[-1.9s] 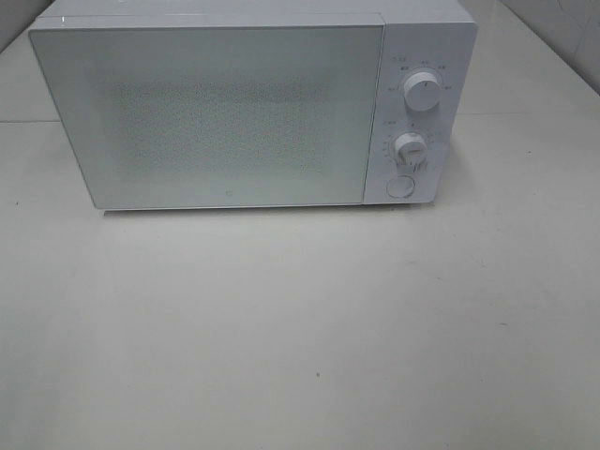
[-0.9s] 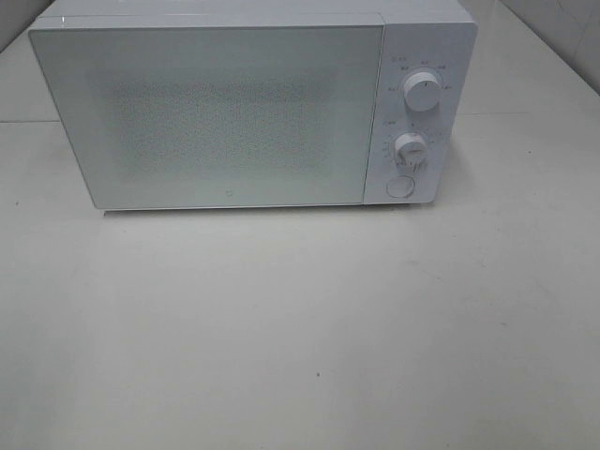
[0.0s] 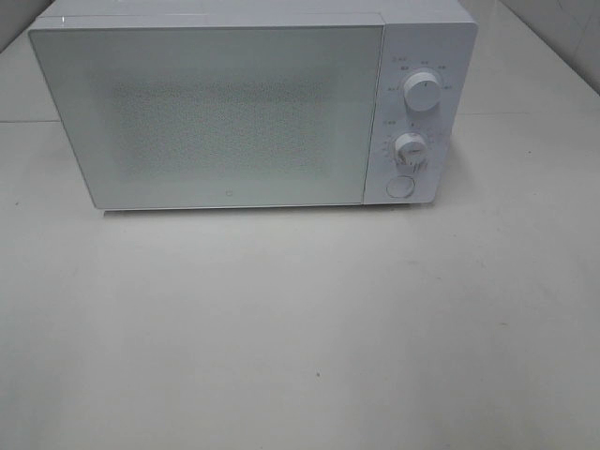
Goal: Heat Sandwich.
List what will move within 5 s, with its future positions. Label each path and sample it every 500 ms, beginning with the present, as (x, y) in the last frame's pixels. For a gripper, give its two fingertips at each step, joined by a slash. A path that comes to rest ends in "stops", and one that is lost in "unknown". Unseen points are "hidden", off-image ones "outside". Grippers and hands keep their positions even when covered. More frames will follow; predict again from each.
black robot gripper: outside outside (583, 82)/(591, 82) (569, 96)/(576, 96) (537, 125)/(545, 125) (485, 150)/(492, 150) (450, 170)/(457, 170) (439, 182)/(446, 182) (438, 180)/(445, 181) (444, 181)/(449, 179) (450, 183)/(453, 178)

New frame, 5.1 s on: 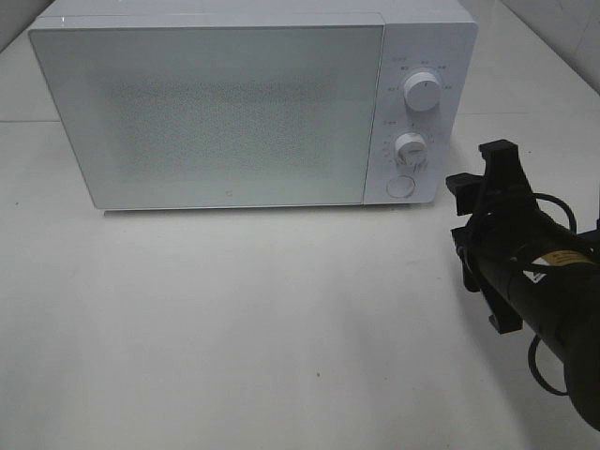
white microwave door: (216, 118) (216, 118) (216, 118) (216, 118) (216, 118) (216, 118) (216, 118) (216, 118) (184, 157) (153, 196) (136, 215)
black robot gripper: (452, 184)/(454, 178) (444, 203)/(445, 197) (427, 207)/(427, 201) (412, 208)/(412, 203) (410, 201)/(410, 195) (407, 194)/(407, 188) (401, 188)/(401, 182) stops

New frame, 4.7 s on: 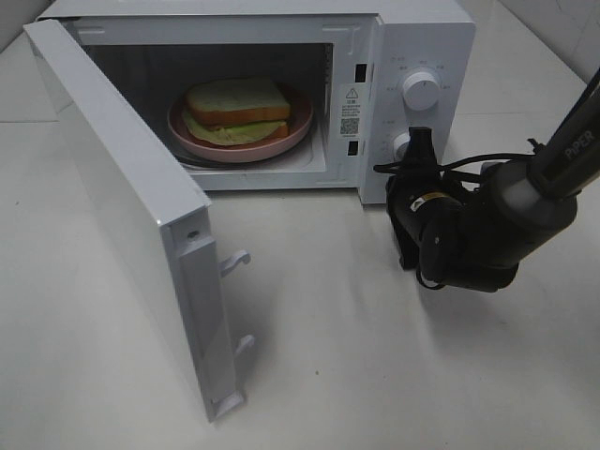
white microwave door: (141, 212) (133, 217) (127, 220) stops
black robot gripper: (398, 187)/(398, 181) (398, 186)/(398, 180) (398, 182)/(398, 177) (397, 182)/(398, 177) (393, 200)/(396, 196) (394, 213)/(399, 211) (405, 202)/(414, 198) (419, 236)/(413, 222) (422, 254)/(417, 244) (423, 256)/(418, 246) (384, 211)/(378, 201)

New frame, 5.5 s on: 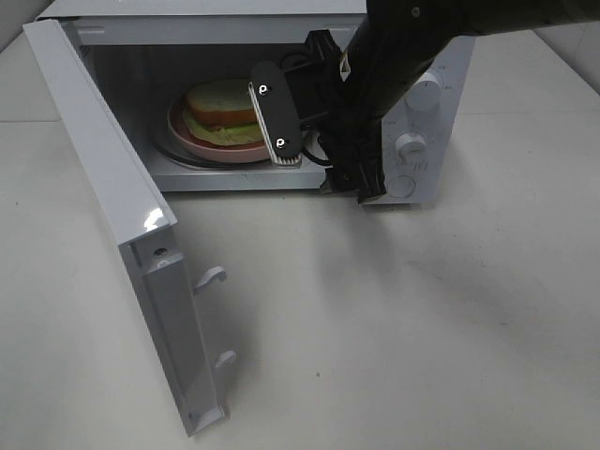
pink plate: (241, 124) (241, 124) (241, 124) (241, 123) (246, 120) (250, 122) (249, 127) (247, 131) (245, 135) (255, 140) (302, 157)
sandwich: (237, 111) (237, 111) (237, 111) (238, 110) (241, 107) (247, 109) (248, 115) (247, 119) (244, 123) (253, 127) (299, 142)
black robot gripper: (328, 192)/(322, 183) (300, 186)/(293, 171) (279, 175)/(274, 150) (269, 162)/(267, 139) (267, 150)/(266, 139) (269, 150)/(268, 141) (277, 153)/(273, 144) (284, 157)/(280, 147) (291, 161)/(287, 151) (310, 168)/(305, 157) (372, 185)/(367, 174)

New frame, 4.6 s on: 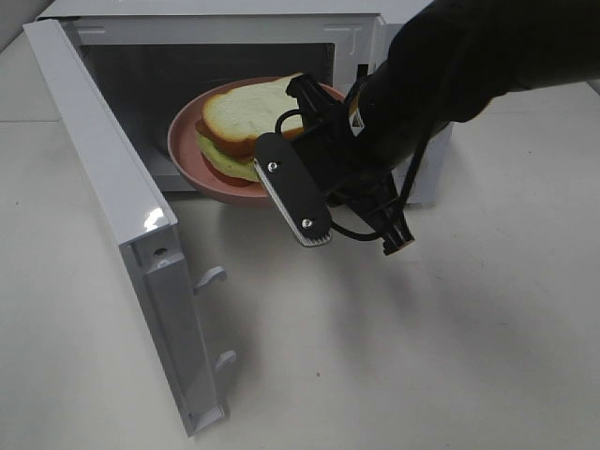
pink plate: (261, 142) (312, 160) (347, 168) (411, 178) (483, 189) (563, 184) (598, 181) (598, 178) hidden hidden hidden
sandwich: (259, 128) (308, 145) (345, 151) (413, 159) (488, 170) (566, 166) (598, 164) hidden hidden hidden hidden
black robot gripper: (317, 170)/(312, 159) (386, 189)/(381, 178) (438, 197)/(432, 186) (515, 209)/(509, 197) (583, 220)/(579, 208) (598, 213)/(598, 201) (598, 209)/(598, 198) (598, 220)/(598, 209) (598, 246)/(598, 236) (598, 250)/(598, 240) (598, 254)/(598, 245)

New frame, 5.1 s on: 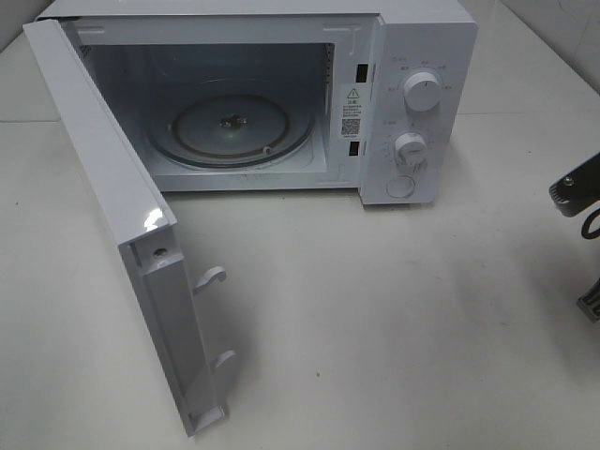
black robot gripper: (598, 255)/(598, 246) (598, 272)/(598, 263) (598, 288)/(598, 278) (598, 294)/(598, 285) (598, 300)/(598, 278) (597, 298)/(598, 266) (598, 295)/(598, 262) outside outside outside outside

